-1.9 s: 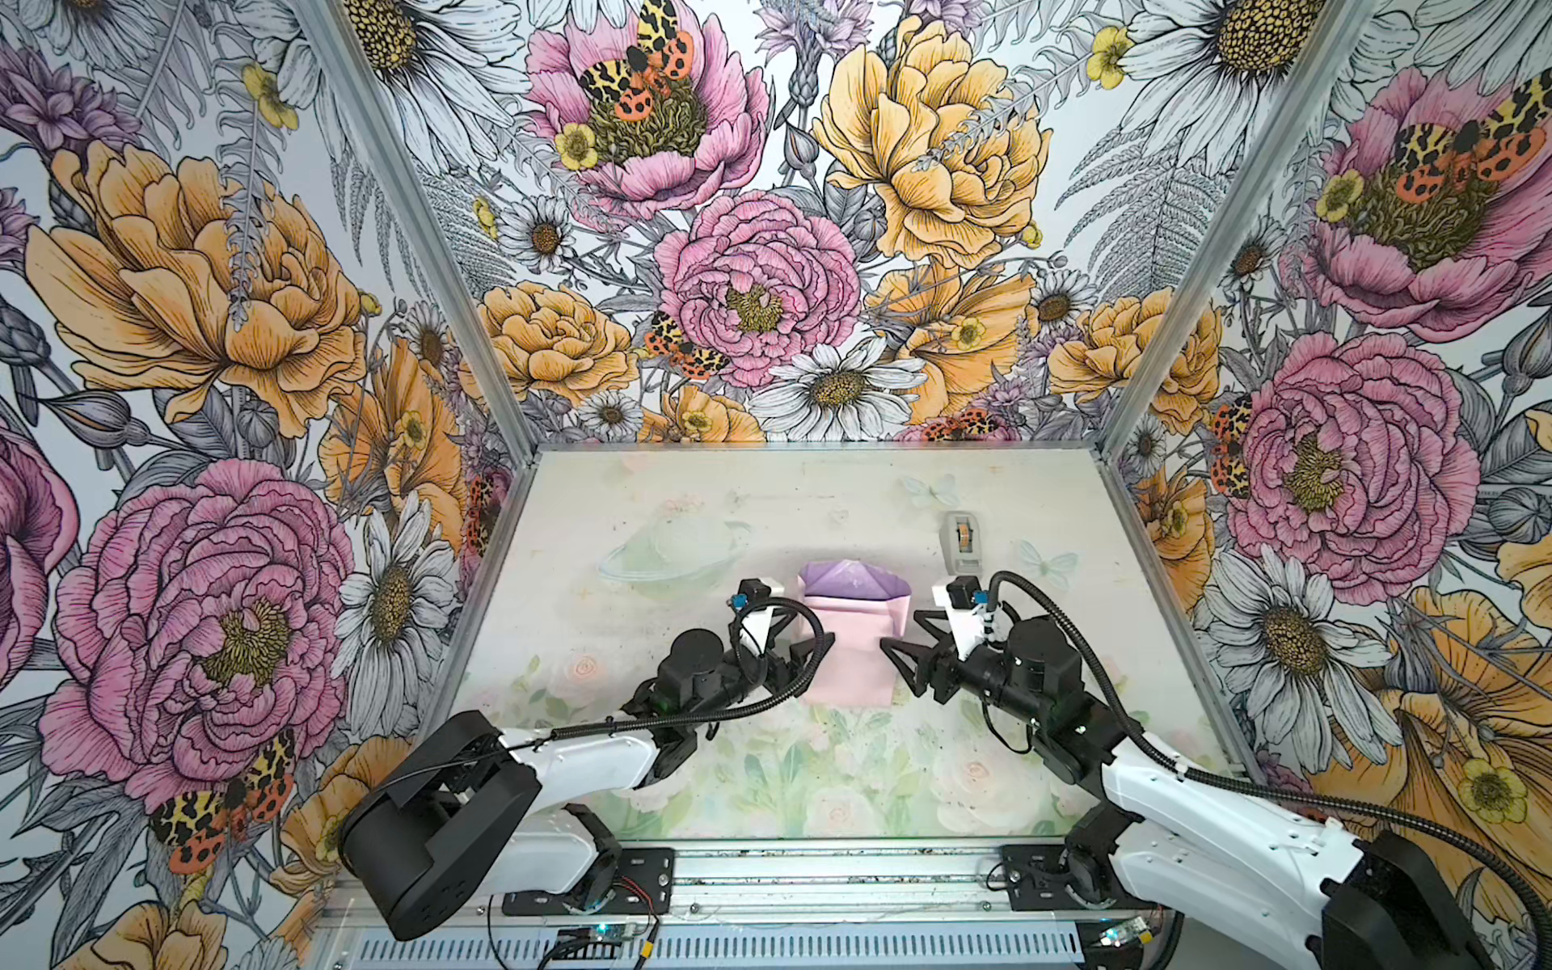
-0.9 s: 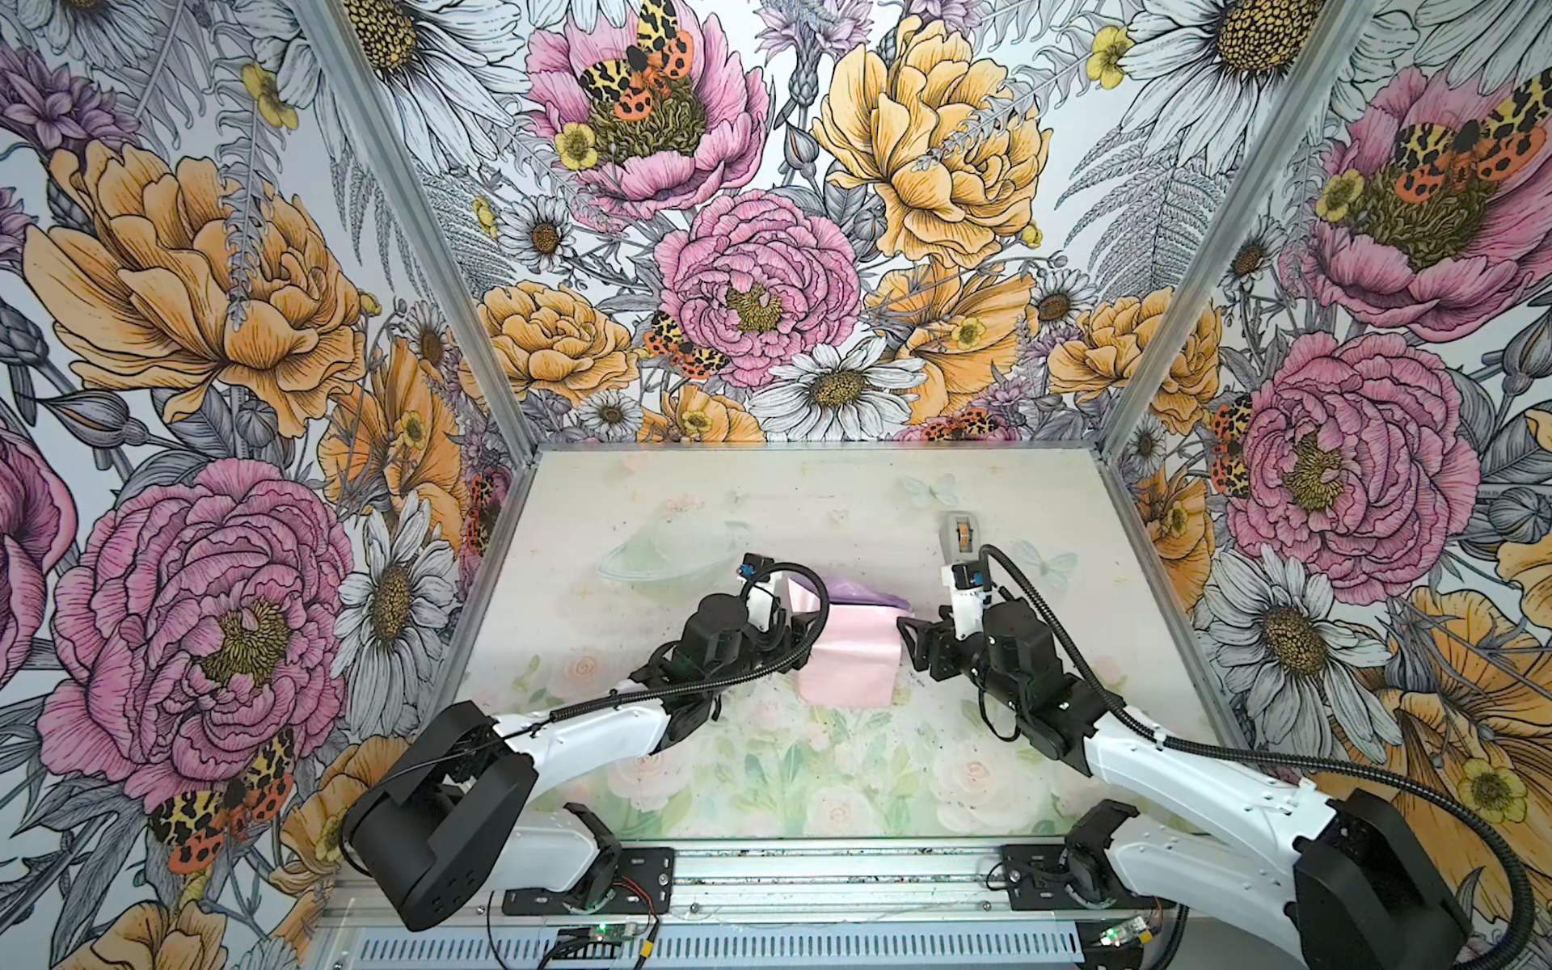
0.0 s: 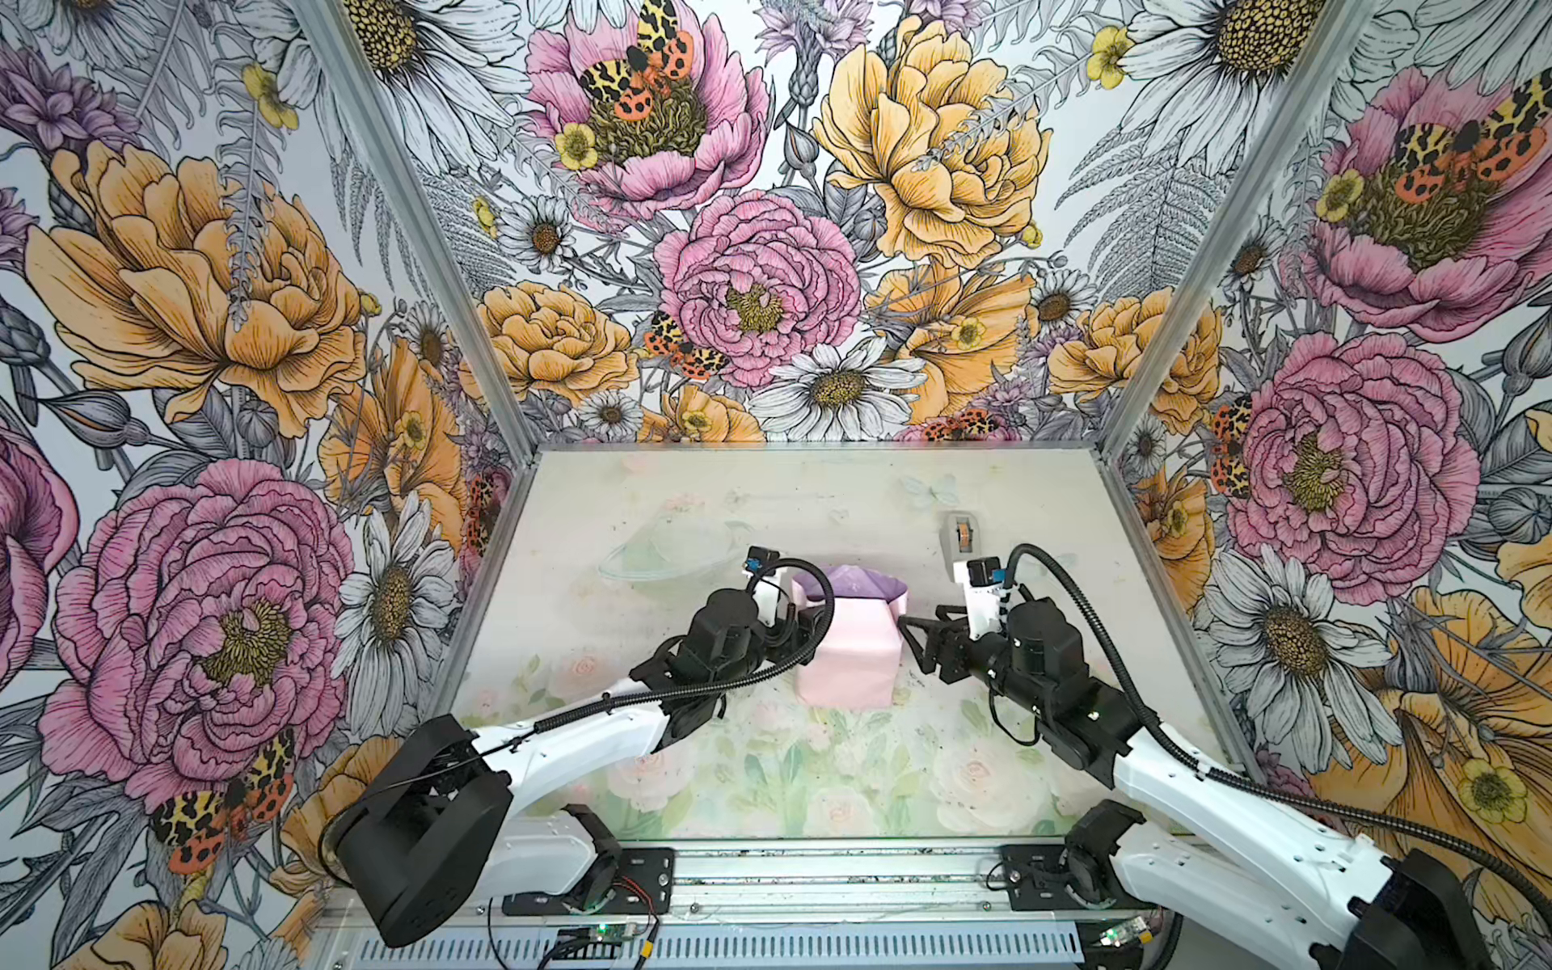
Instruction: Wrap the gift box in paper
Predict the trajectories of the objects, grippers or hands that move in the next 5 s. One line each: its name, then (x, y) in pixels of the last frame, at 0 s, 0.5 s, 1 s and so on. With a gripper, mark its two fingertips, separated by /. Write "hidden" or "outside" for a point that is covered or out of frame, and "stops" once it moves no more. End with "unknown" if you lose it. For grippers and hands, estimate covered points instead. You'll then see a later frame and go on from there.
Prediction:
robot's right gripper: (900, 621)/(936, 611) (879, 618)/(912, 610) (887, 617)/(906, 613) (887, 616)/(905, 613) (886, 616)/(904, 613) (884, 618)/(902, 614) (885, 628)/(902, 624) (886, 623)/(923, 614) (877, 630)/(909, 622) (879, 634)/(905, 630) (884, 628)/(918, 623)

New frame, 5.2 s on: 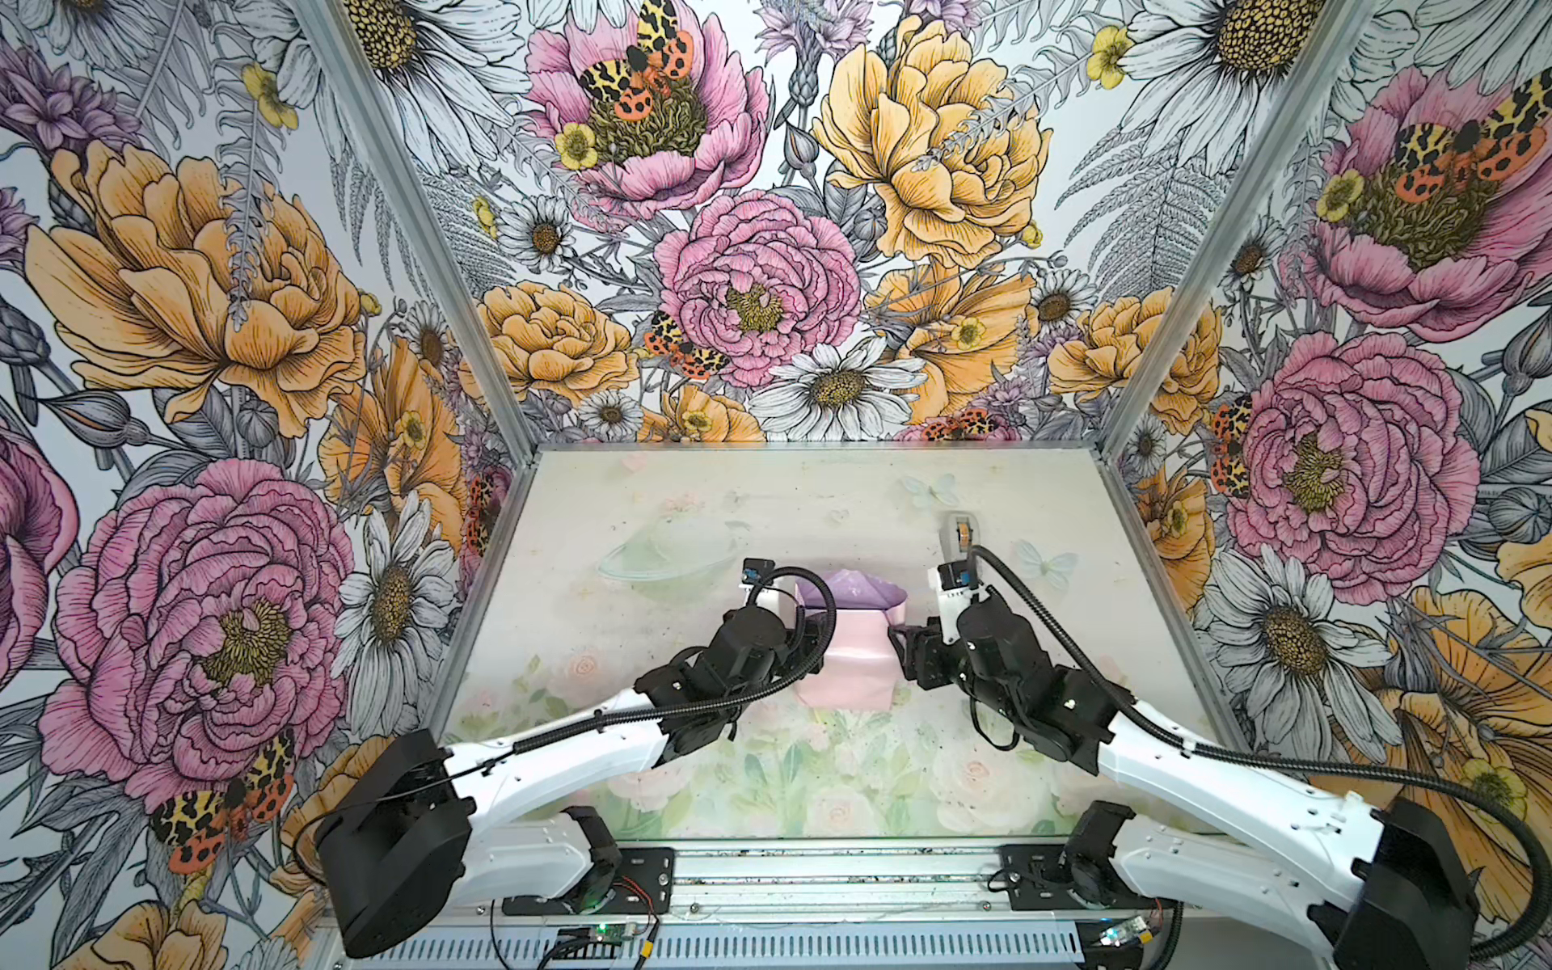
robot's left gripper: (772, 611)/(824, 617) (729, 600)/(782, 601) (734, 612)/(785, 612) (753, 616)/(802, 618) (770, 616)/(818, 622) (778, 604)/(823, 615) (779, 603)/(821, 616) (794, 597)/(833, 612) (793, 596)/(832, 612) (776, 576)/(816, 592) (751, 594)/(793, 606)
robot's right gripper: (891, 630)/(928, 623) (932, 606)/(968, 608) (905, 617)/(939, 616) (884, 625)/(917, 621) (878, 631)/(910, 627) (874, 633)/(906, 628) (874, 629)/(901, 625) (871, 629)/(899, 625) (860, 623)/(888, 619) (861, 625)/(888, 620) (892, 598)/(917, 591)

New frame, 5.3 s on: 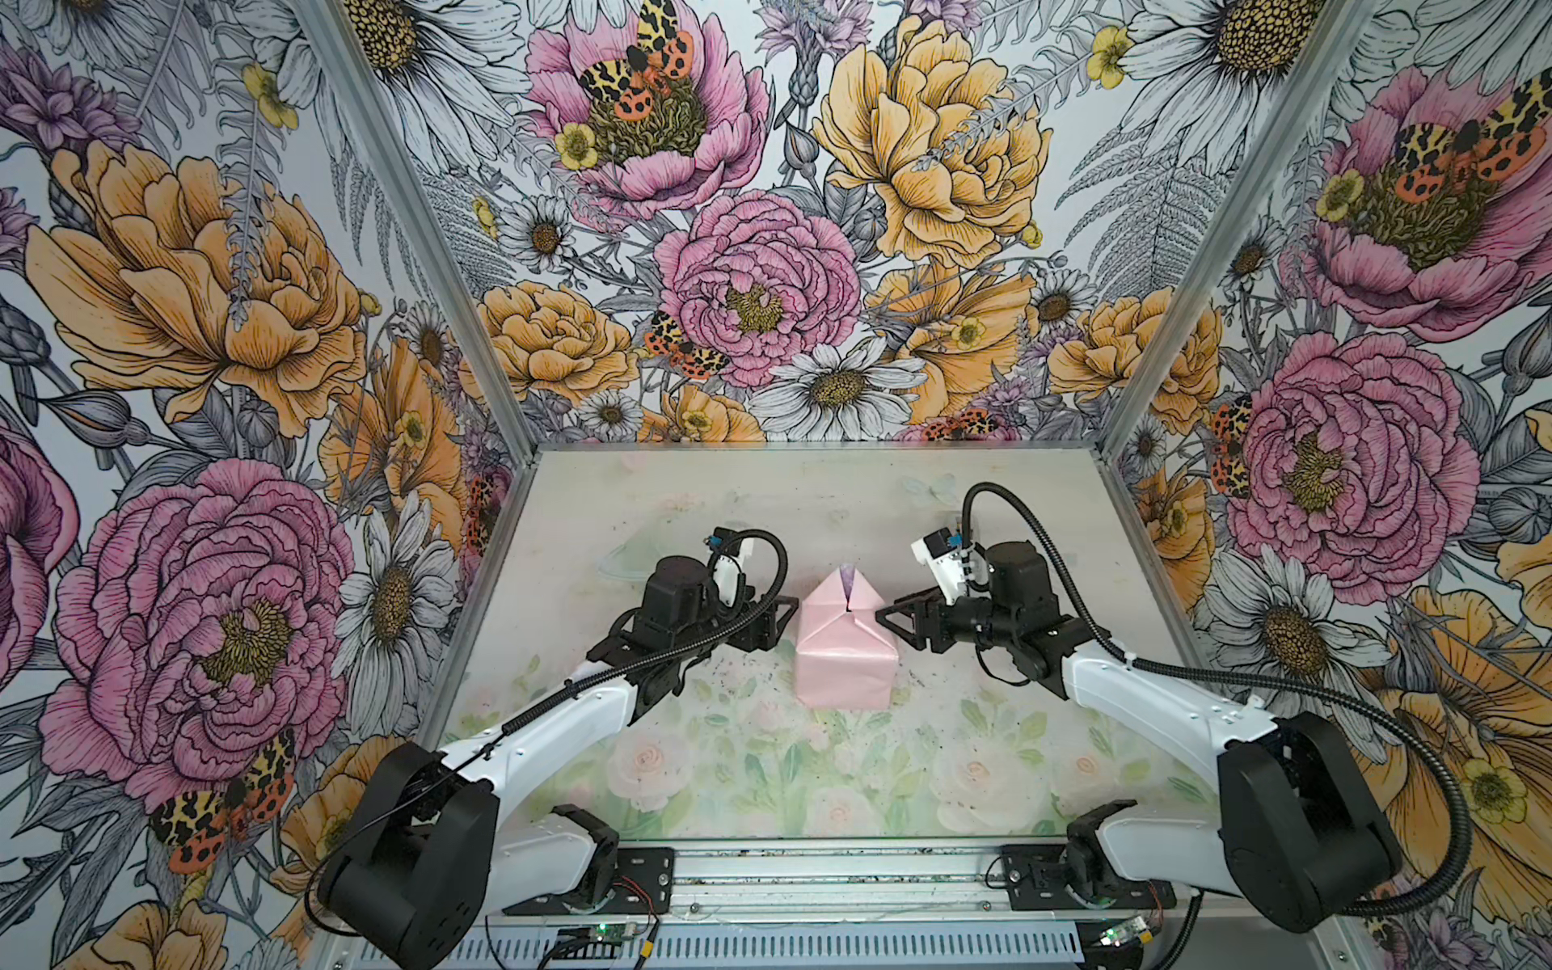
robot's left gripper: (755, 591)/(795, 603) (750, 590)/(791, 602) (749, 590)/(789, 601) (758, 597)/(796, 609) (810, 591)/(844, 612) (851, 611)/(867, 626) (863, 623)/(866, 627) stops
robot's right gripper: (877, 615)/(895, 605) (858, 604)/(867, 593) (856, 607)/(859, 603) (855, 608)/(860, 602) (857, 606)/(860, 601) (857, 605)/(860, 601) (857, 605)/(859, 601) (856, 603)/(861, 595) (854, 597)/(858, 590) (847, 583)/(852, 576) (842, 580)/(848, 571)

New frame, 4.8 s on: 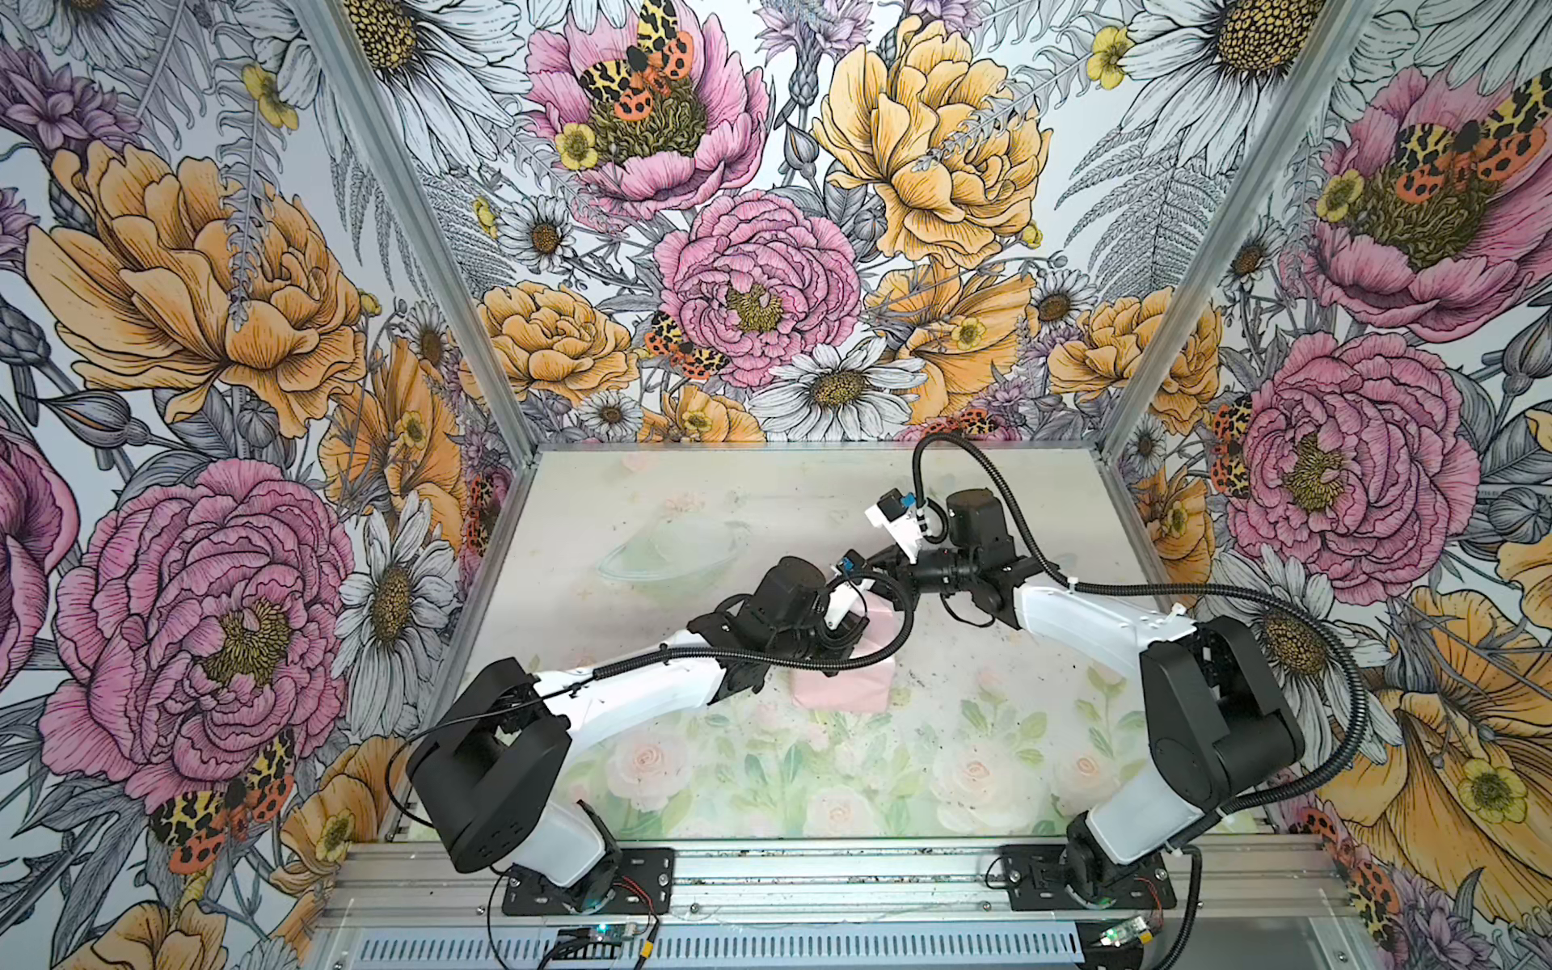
robot's left gripper: (862, 624)/(864, 626) (862, 624)/(864, 626) (861, 624)/(863, 626) (861, 624)/(863, 626) (856, 624)/(859, 628) (836, 595)/(842, 600) (810, 605)/(815, 607) (830, 605)/(833, 607) (831, 621)/(833, 623) stops
robot's right gripper: (845, 576)/(845, 575) (846, 584)/(851, 575) (858, 604)/(860, 600) (857, 603)/(858, 602) (884, 592)/(888, 588) (867, 625)/(867, 625) (866, 626)/(866, 626) (864, 626)/(864, 625) (864, 625)/(865, 625) (855, 631)/(857, 630) (841, 624)/(841, 624)

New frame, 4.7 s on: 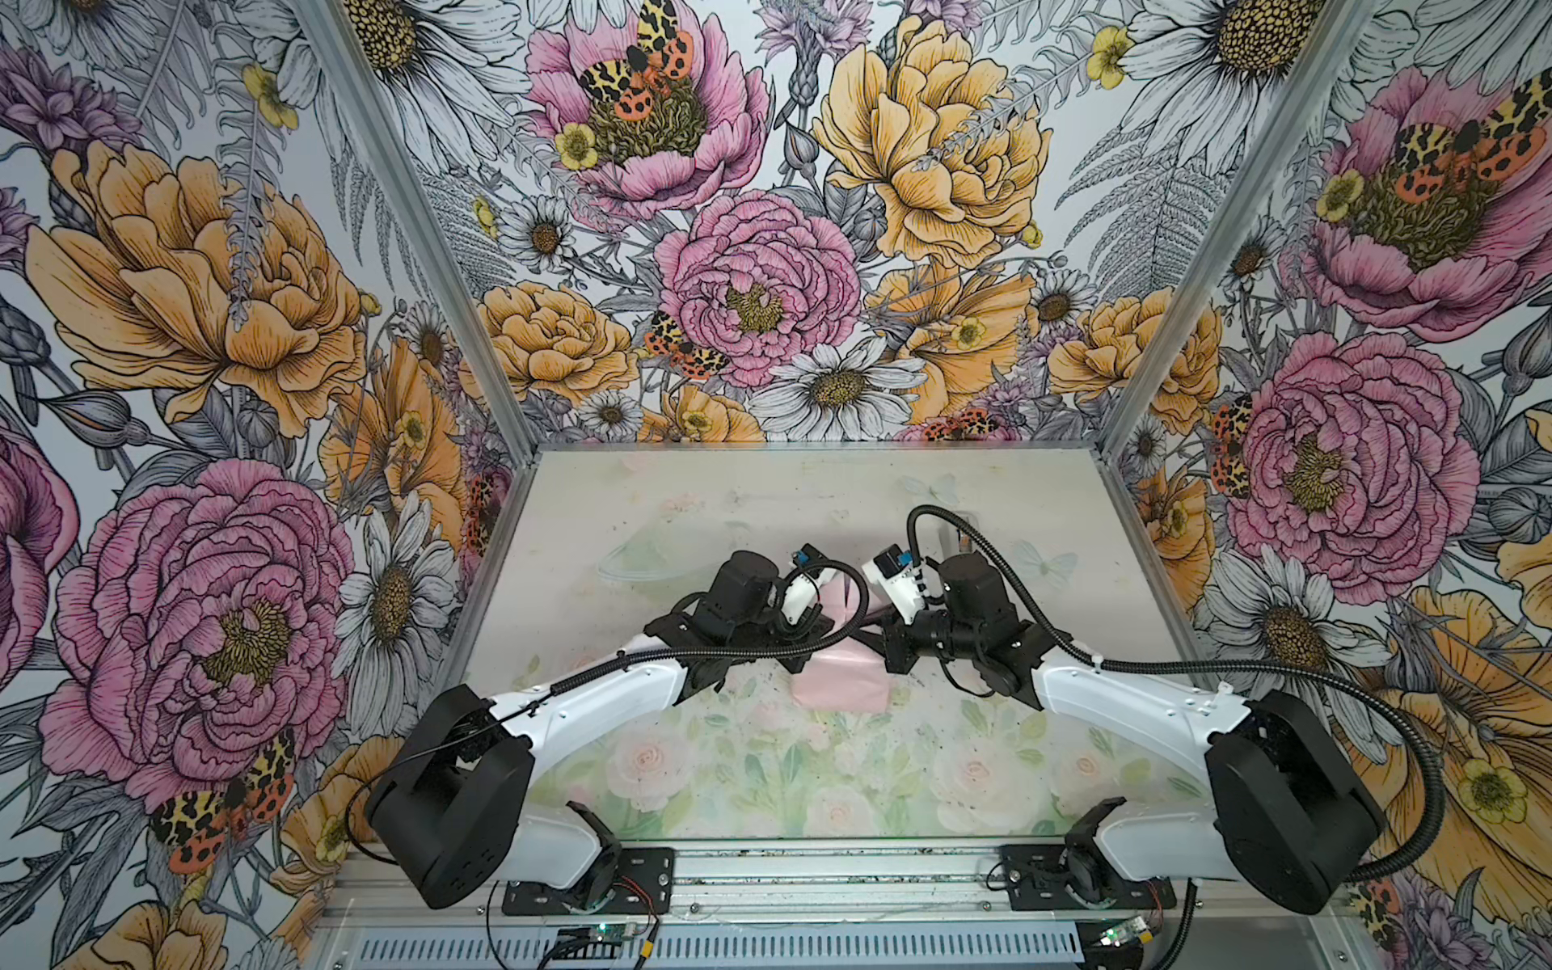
robot's left gripper: (830, 625)/(831, 626) (830, 625)/(831, 626) (810, 605)/(828, 619) (801, 577)/(823, 592) (812, 579)/(830, 594) (818, 591)/(830, 603) (815, 572)/(832, 589) (815, 519)/(836, 533) (835, 548)/(850, 562) (841, 561)/(854, 578) (844, 574)/(855, 593)

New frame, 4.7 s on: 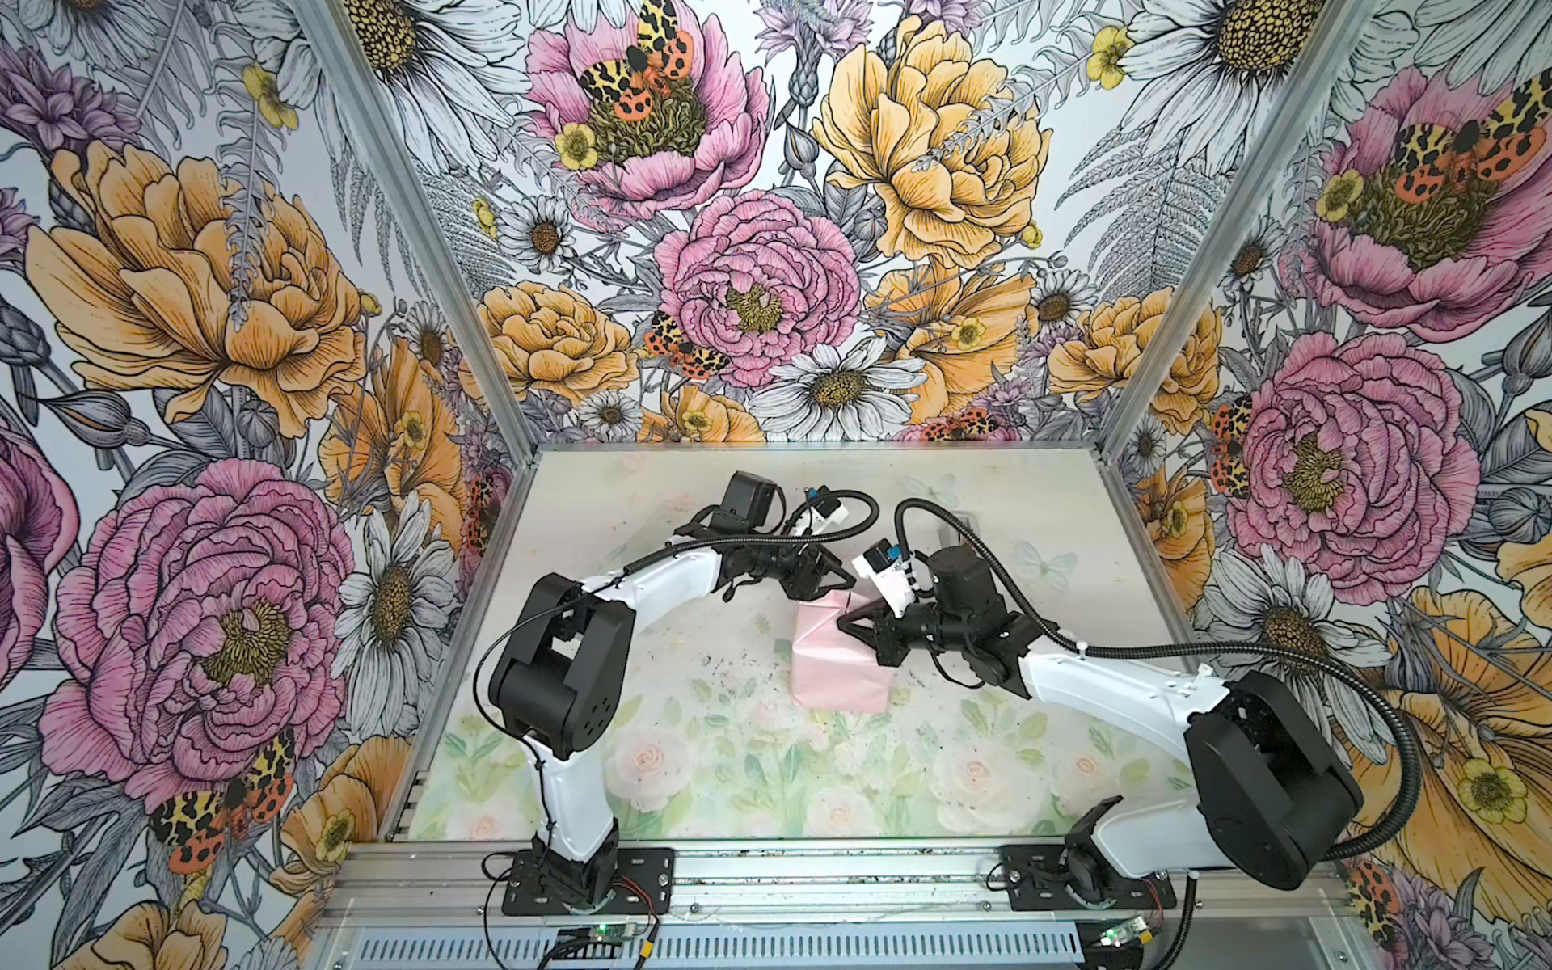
robot's left gripper: (842, 566)/(854, 583) (842, 580)/(853, 600) (840, 592)/(852, 614) (830, 597)/(845, 620) (824, 605)/(841, 630) (823, 604)/(841, 629) (823, 604)/(841, 628) (806, 590)/(829, 611) stops
robot's right gripper: (838, 624)/(839, 624) (842, 630)/(847, 625) (871, 609)/(879, 602) (855, 633)/(855, 633) (856, 635)/(858, 633) (886, 681)/(890, 679) (863, 705)/(866, 704) (871, 635)/(873, 635) (872, 599)/(892, 602) (844, 606)/(875, 617) (836, 608)/(866, 620)

